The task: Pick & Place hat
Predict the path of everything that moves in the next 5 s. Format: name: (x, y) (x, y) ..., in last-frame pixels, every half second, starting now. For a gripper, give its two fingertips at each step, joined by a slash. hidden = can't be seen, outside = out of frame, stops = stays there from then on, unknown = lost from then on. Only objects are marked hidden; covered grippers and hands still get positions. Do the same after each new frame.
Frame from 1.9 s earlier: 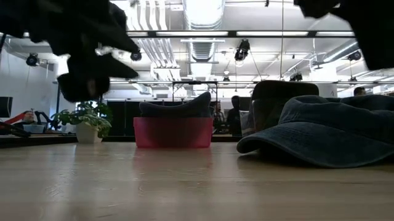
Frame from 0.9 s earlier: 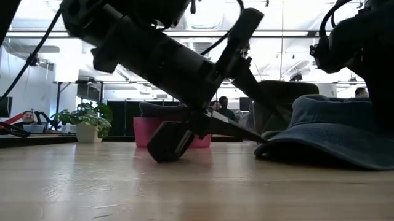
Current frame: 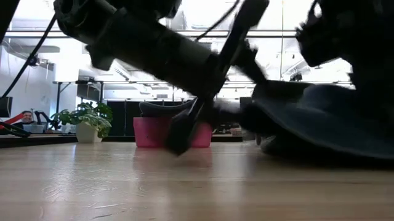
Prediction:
navy blue baseball cap: (329, 123) (287, 88) (245, 52) (203, 17) (166, 50) (129, 83) (92, 115) (118, 104) (143, 92) (134, 101) (95, 112)
dark gray-green cap with white tag: (320, 131) (298, 132) (275, 134) (252, 135) stops
robot's left gripper: (276, 104)/(288, 85) (244, 41)/(245, 40) outside outside outside (106, 25)/(106, 25) (32, 66)/(31, 66) (46, 62)/(45, 62) (104, 61)/(104, 61) (82, 85)/(82, 85) (52, 86)/(52, 86)
robot's right gripper: (361, 117)/(367, 126) (351, 61)/(352, 76) outside/(297, 5) (244, 49)/(251, 59) (207, 50)/(213, 60) (161, 34)/(167, 46) (208, 59)/(213, 65) (185, 92)/(190, 97) (169, 92)/(174, 98) (124, 81)/(131, 92) (172, 105)/(177, 108)

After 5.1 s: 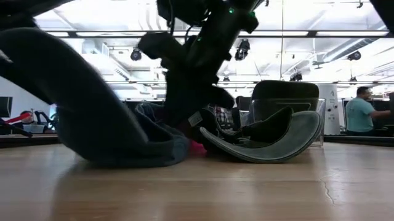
navy blue baseball cap: (95, 112) (108, 117) (123, 80) (136, 53) (127, 38) (141, 42) (163, 48) (172, 54) (174, 48) (190, 29) (196, 20)
robot's left gripper: (58, 85)/(58, 86) (73, 97)/(72, 97) (82, 49)/(82, 50) outside outside outside/(80, 0) (106, 7)/(106, 8) (115, 16)/(115, 16) (120, 20)/(120, 20) outside outside
robot's right gripper: (164, 121)/(169, 123) (121, 105)/(127, 111) (146, 42)/(150, 48) (188, 99)/(193, 102) (156, 74)/(160, 78) (132, 57)/(135, 62) (120, 57)/(124, 63) (144, 90)/(148, 95) (177, 40)/(182, 48) (186, 78)/(190, 83) (176, 38)/(181, 50)

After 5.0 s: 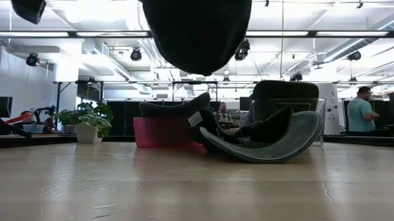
navy blue baseball cap: (196, 20) (200, 12) (199, 6) (198, 5) (201, 7) (203, 9) (202, 15) (182, 48) (177, 78) (173, 92) (173, 97)
robot's left gripper: outside outside outside outside outside outside outside (169, 35)/(168, 36) (165, 71)/(165, 72) (161, 85)/(161, 85) (167, 95)/(167, 96)
robot's right gripper: (176, 38)/(181, 50) (186, 41)/(193, 52) (220, 24)/(227, 42) (211, 11)/(217, 37) (212, 29)/(217, 42) (213, 30)/(216, 38) (214, 18)/(222, 46) (251, 12)/(260, 35) (260, 12)/(270, 35) (260, 22)/(272, 43) (262, 33)/(275, 54)

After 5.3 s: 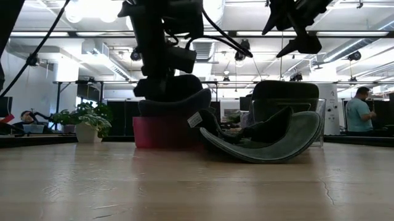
navy blue baseball cap: (173, 100) (173, 101) (174, 105) (175, 110) (176, 114) stops
dark gray-green cap with white tag: (255, 135) (258, 136) (258, 136) (258, 136) (258, 136) (258, 136) (258, 136) (258, 136) (256, 136) (253, 118) (253, 71)
robot's left gripper: (166, 95)/(166, 96) (164, 89)/(161, 93) (156, 78)/(154, 81) (146, 56)/(145, 57) (144, 47)/(140, 47) (141, 74)/(137, 73) (159, 70)/(156, 69) (162, 71)/(158, 71) (161, 72)/(158, 72) (163, 71)/(161, 72) outside
robot's right gripper: (263, 36)/(277, 57) (260, 31)/(272, 54) (260, 31)/(272, 53) (262, 26)/(274, 50) (303, 42)/(319, 71) (343, 55)/(367, 91) (393, 32)/outside (329, 97)/(362, 131) (288, 118)/(322, 147) (288, 143)/(290, 145) (322, 94)/(322, 94)

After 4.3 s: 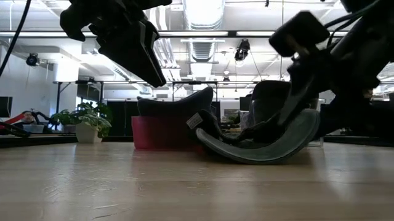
dark gray-green cap with white tag: (254, 136) (253, 90) (248, 48) (223, 26) (232, 25) (259, 33) (278, 68) (276, 92) (276, 102) stops
dark olive cap: (285, 110) (285, 110) (285, 110) (285, 110) (285, 110) (285, 110) (285, 110) (283, 116) (282, 119) stops
robot's left gripper: (162, 72)/(160, 73) (185, 35)/(183, 33) (199, 14)/(201, 10) (220, 18)/(224, 15) outside outside outside outside (195, 8)/(200, 5) (214, 28)/(218, 26) (223, 86)/(227, 85)
robot's right gripper: (282, 129)/(297, 144) (312, 121)/(312, 121) (299, 54)/(299, 54) (265, 27)/(265, 27) (269, 36)/(269, 36) (289, 36)/(290, 36) (312, 60)/(313, 61) (305, 85)/(305, 85) (298, 81)/(299, 81) (300, 96)/(300, 96) (303, 97)/(309, 100)

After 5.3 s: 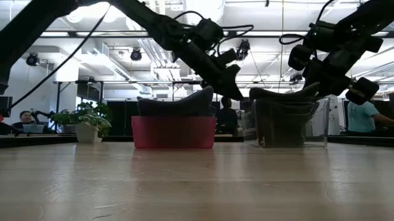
dark gray-green cap with white tag: (282, 103) (279, 103) (275, 102) (291, 101) stops
robot's left gripper: (239, 92)/(243, 92) (252, 93)/(255, 93) (255, 89)/(258, 88) (253, 88)/(256, 88) (243, 94)/(246, 94) (243, 94)/(246, 94) (253, 67)/(256, 66) (262, 55)/(264, 56) (263, 40)/(264, 40) outside (285, 5)/outside
robot's right gripper: (301, 96)/(310, 102) (296, 104)/(305, 110) (286, 90)/(294, 96) (321, 88)/(331, 91) (308, 105)/(316, 108) (301, 108)/(308, 111) (324, 81)/(332, 84) (347, 67)/(354, 71) outside outside outside

